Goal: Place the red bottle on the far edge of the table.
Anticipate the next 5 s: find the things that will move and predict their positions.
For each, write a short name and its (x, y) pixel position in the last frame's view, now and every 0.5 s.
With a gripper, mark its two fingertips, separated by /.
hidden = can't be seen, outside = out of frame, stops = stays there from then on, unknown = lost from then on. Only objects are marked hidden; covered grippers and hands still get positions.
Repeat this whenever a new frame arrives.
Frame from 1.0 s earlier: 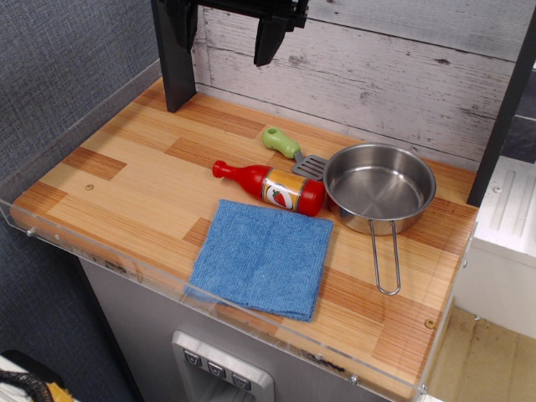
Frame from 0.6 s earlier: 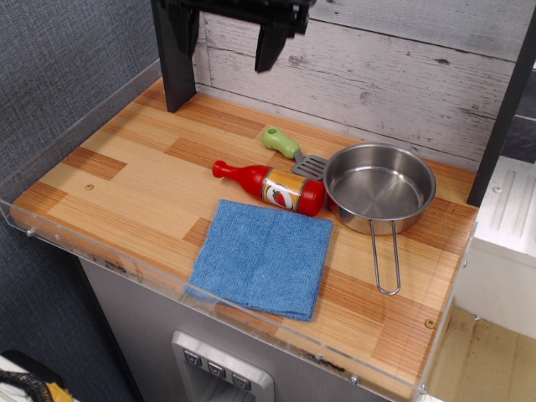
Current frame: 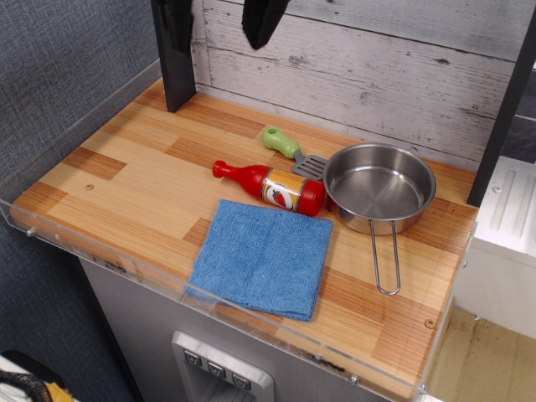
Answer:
red hot sauce bottle: (273, 187) (273, 187) (273, 187) (273, 187) (273, 187) (272, 186) (270, 185) (273, 156) (286, 93) (170, 47) (115, 86)
black robot gripper: (181, 53)/(256, 49) (178, 81)/(234, 62) (181, 122)/(218, 94) (221, 160)/(252, 133) (250, 191)/(277, 165) (249, 202)/(275, 174) (249, 200)/(271, 176) (248, 168)/(274, 146) (255, 106)/(289, 85) (134, 59)/(181, 41) (77, 96)/(124, 81)

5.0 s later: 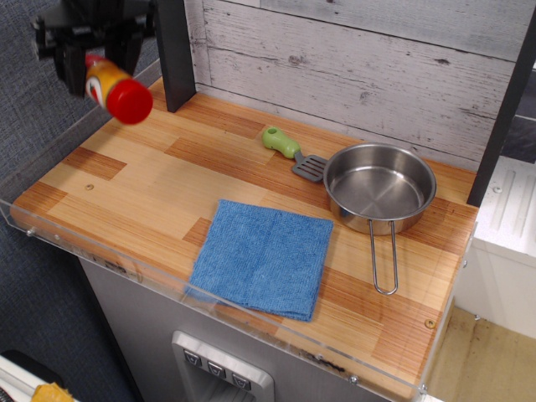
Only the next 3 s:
red hot sauce bottle: (115, 86) (118, 143) (127, 175) (123, 179) (119, 183) (115, 182) (106, 186)
black robot gripper: (77, 96)/(124, 81) (83, 147)/(129, 136) (96, 177)/(141, 166) (92, 180)/(140, 171) (87, 183)/(139, 176) (101, 136)/(158, 127) (121, 89)/(183, 78)

